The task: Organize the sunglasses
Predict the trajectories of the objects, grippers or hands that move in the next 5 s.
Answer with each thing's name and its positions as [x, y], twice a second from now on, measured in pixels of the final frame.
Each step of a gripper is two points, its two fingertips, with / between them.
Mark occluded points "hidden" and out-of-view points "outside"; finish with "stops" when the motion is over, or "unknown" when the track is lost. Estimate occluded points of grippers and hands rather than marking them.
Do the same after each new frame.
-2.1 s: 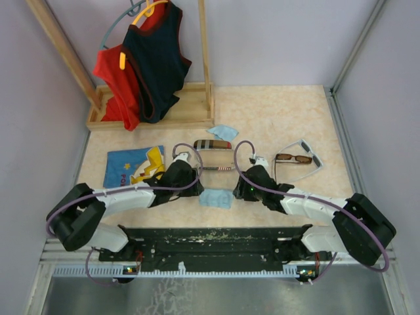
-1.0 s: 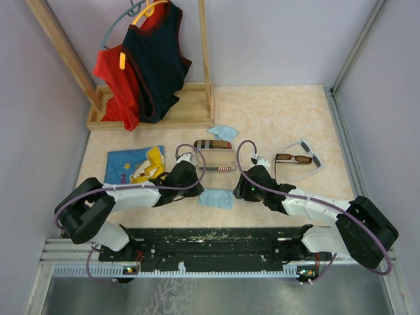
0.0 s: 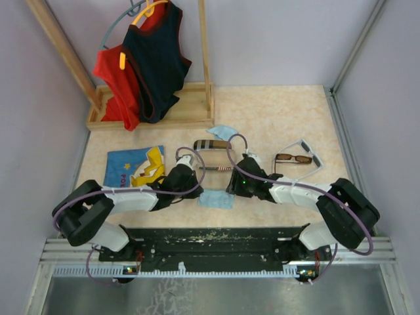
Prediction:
light blue cleaning cloth: [216, 199] [215, 199] [216, 201] [217, 198] [219, 185] [219, 168] [216, 160] stops
robot's left gripper: [202, 190]/[202, 190] [202, 190]/[202, 190] [201, 192]/[201, 192] [203, 190]/[203, 190] [206, 178]/[206, 178] [206, 158]/[206, 158] [201, 150]/[201, 150] stops
robot's right gripper: [227, 190]/[235, 192] [226, 191]/[231, 192] [232, 193]/[232, 193] [230, 188]/[230, 188] [231, 178]/[231, 178] [233, 161]/[233, 161] [231, 154]/[231, 154] stops

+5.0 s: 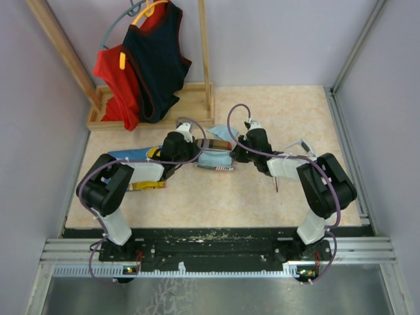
light blue cleaning cloth: [215, 159] [215, 158] [215, 158] [214, 158] [213, 158] [213, 157] [213, 161] [210, 164] stops
open flag-striped glasses case: [215, 160] [215, 159] [214, 159] [213, 159] [212, 159] [212, 159] [211, 162] [208, 165] stops
robot's left gripper: [201, 150]/[201, 150] [201, 148]/[201, 148] [200, 147]/[203, 148] [196, 144]/[205, 145] [183, 146]/[193, 145] [167, 163]/[178, 160] [161, 165]/[172, 161] [156, 165]/[168, 161] [154, 167]/[167, 162] [152, 163]/[166, 158] [157, 166]/[171, 162]
robot's right gripper: [231, 154]/[231, 154] [232, 156]/[232, 156] [230, 155]/[232, 155] [231, 151]/[237, 152] [231, 143]/[236, 143] [230, 149]/[233, 148] [228, 159]/[231, 158] [223, 169]/[227, 168] [227, 170]/[233, 169] [265, 157]/[276, 160] [267, 172]/[279, 173]

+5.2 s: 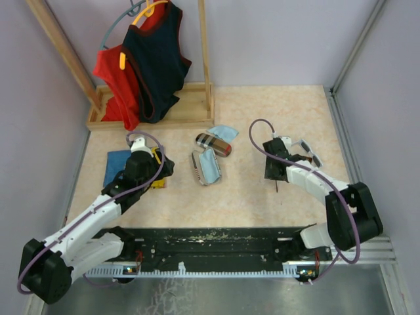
brown sunglasses: [292, 161] [282, 162] [266, 166] [260, 169] [261, 170] [261, 170] [260, 170] [258, 168] [257, 168] [258, 170] [259, 171]
robot's right gripper: [271, 175]/[280, 176] [267, 175]/[268, 175] [244, 180]/[246, 180] [244, 165]/[251, 164] [257, 153]/[261, 151] [258, 161]/[265, 157] [259, 165]/[266, 160] [260, 166]/[265, 163] [261, 165]/[262, 164] [262, 171]/[264, 170] [262, 173]/[265, 171]

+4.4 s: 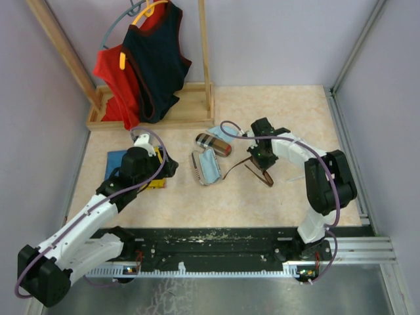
brown sunglasses: [258, 170] [259, 171] [259, 171] [259, 171] [259, 171] [259, 171] [259, 172] [263, 165] [261, 157] [252, 149] [249, 150]
robot's left gripper: [162, 165]/[177, 163] [163, 164]/[177, 163] [163, 165]/[178, 163] [164, 164]/[178, 163] [164, 163]/[178, 162] [164, 163]/[178, 162] [164, 163]/[178, 162] [164, 159]/[178, 158] [169, 149]/[182, 149] [211, 152]/[216, 154] [234, 152]/[234, 152]
robot's right gripper: [262, 170]/[264, 169] [262, 173]/[265, 171] [262, 170]/[266, 168] [262, 170]/[266, 168] [262, 172]/[265, 170] [262, 172]/[265, 170] [263, 172]/[264, 172] [270, 169]/[271, 169] [270, 159]/[270, 159] [256, 153]/[257, 154] [253, 154]/[254, 154]

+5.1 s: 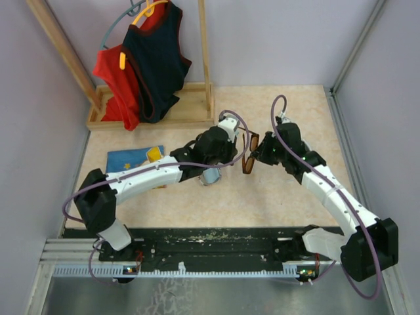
brown sunglasses: [249, 151] [247, 153] [248, 154] [250, 156] [246, 156] [240, 154] [236, 152] [240, 154] [243, 157] [245, 159] [248, 160]
robot's left gripper: [237, 151]/[237, 151] [243, 153]/[243, 153] [243, 151]/[243, 151] [220, 134]/[220, 134] [215, 125]/[215, 125] [225, 138]/[225, 138] [229, 147]/[229, 147] [209, 148]/[213, 148] [185, 162]/[199, 159] [197, 172]/[206, 168] [204, 170]/[206, 169]
robot's right gripper: [252, 154]/[253, 154] [249, 154]/[250, 155] [248, 157]/[249, 157] [259, 158]/[260, 159] [247, 158]/[247, 158] [242, 154]/[243, 153] [237, 151]/[237, 151] [243, 154]/[243, 154] [245, 156]/[246, 156] [249, 157]/[249, 156] [254, 158]/[255, 158]

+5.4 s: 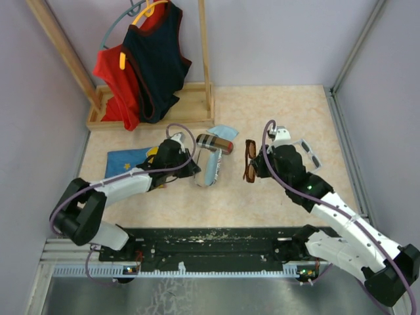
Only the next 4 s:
light blue cleaning cloth: [211, 167] [202, 179] [201, 184] [201, 187] stops
open flag-striped glasses case: [208, 167] [200, 179] [200, 183] [201, 185] stops
brown sunglasses: [250, 161] [237, 168] [232, 171] [229, 172] [223, 172] [214, 176] [209, 180] [207, 183] [206, 186]
robot's left gripper: [198, 170]/[200, 169] [187, 178]/[188, 178] [183, 186]/[191, 186] [187, 184]/[197, 184] [192, 183]/[199, 183] stops
robot's right gripper: [252, 160]/[253, 160] [238, 168]/[239, 168] [233, 171]/[233, 171] [231, 171]/[232, 171] [224, 171]/[224, 171] [216, 178]/[216, 179] [208, 180]/[209, 180] [207, 183]/[207, 184] [206, 187]/[207, 187]

